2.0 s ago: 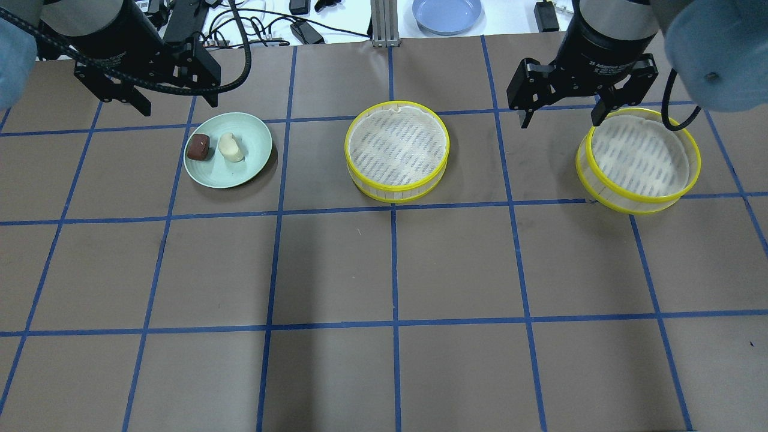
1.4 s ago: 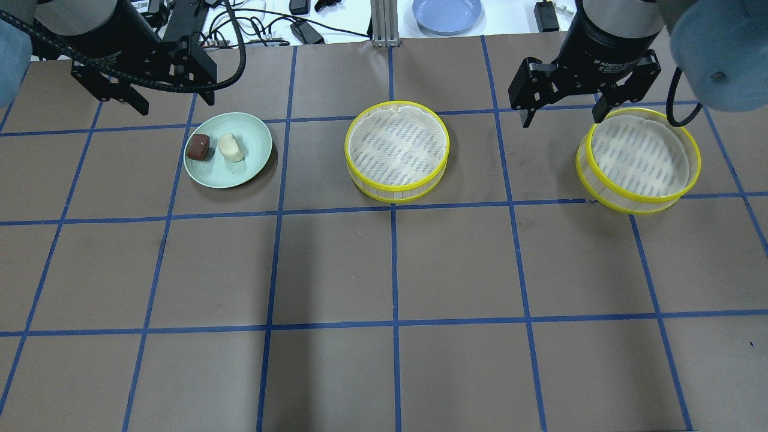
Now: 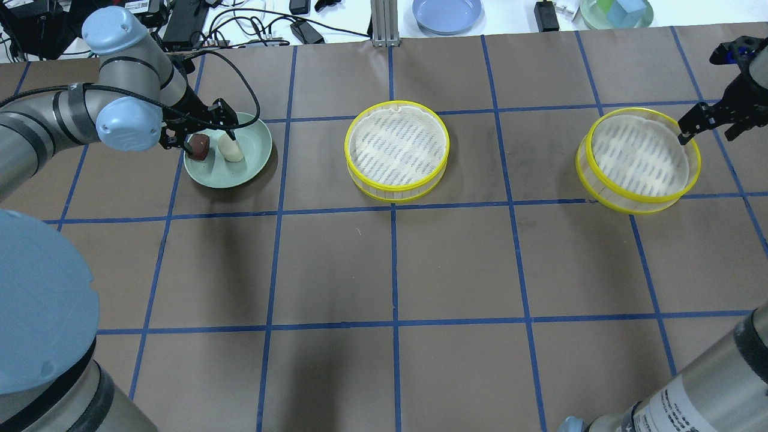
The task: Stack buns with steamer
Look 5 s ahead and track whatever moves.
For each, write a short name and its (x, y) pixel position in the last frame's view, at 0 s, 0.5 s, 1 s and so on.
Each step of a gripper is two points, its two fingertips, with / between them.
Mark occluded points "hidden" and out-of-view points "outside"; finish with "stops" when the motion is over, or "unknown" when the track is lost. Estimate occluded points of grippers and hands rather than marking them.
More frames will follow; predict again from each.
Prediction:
white bun: (230, 148) (230, 148) (230, 148) (246, 138) (314, 101) hidden (370, 130) (377, 134) (379, 136) hidden hidden
yellow-rimmed steamer tray: (638, 161) (638, 161) (638, 161) (640, 160) (643, 157) (628, 139) (592, 123) (574, 118) (544, 113) (442, 117) (402, 126)
robot's left gripper: (194, 148)/(233, 135) (210, 158)/(244, 140) (220, 150)/(240, 138) (235, 125)/(239, 122) (314, 97)/(317, 94) (363, 118)/(366, 115) (363, 133)/(387, 111) (366, 132)/(396, 102) (308, 117)/(344, 96) (230, 116)/(270, 109) (200, 124)/(240, 122)
robot's right gripper: (682, 140)/(726, 136) (677, 154)/(718, 152) (678, 156)/(712, 155) (687, 160)/(692, 159) (692, 152)/(696, 151) (675, 127)/(680, 126) (644, 118)/(649, 118) (625, 115)/(630, 115) (585, 113)/(591, 114) (491, 126)/(495, 126) (455, 138)/(459, 139)

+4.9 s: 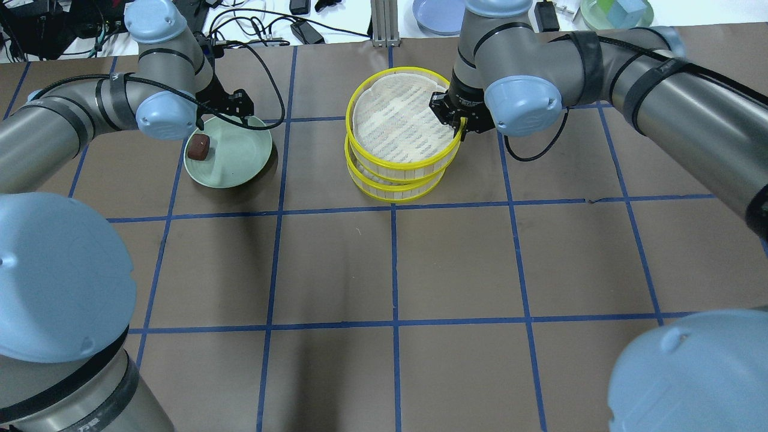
brown bun: (198, 146) (198, 146) (198, 146) (196, 143) (222, 118) (251, 92) (331, 96) (365, 115) (402, 116) stops
robot's left gripper: (206, 124)/(246, 120) (179, 125)/(220, 128) (183, 140)/(220, 145) (196, 142)/(207, 143) (200, 114)/(208, 114) (258, 88)/(262, 87) (337, 96)/(341, 93) (364, 119)/(383, 104) (355, 123)/(391, 97) (291, 104)/(336, 93) (204, 93)/(256, 85)
robot's right gripper: (458, 135)/(462, 137) (452, 143)/(457, 144) (451, 146)/(455, 147) (444, 147)/(448, 148) (443, 145)/(447, 146) (437, 140)/(454, 145) (437, 121)/(481, 132) (492, 108)/(547, 115) (507, 110)/(567, 113) (511, 100)/(574, 101) (519, 103)/(583, 103)

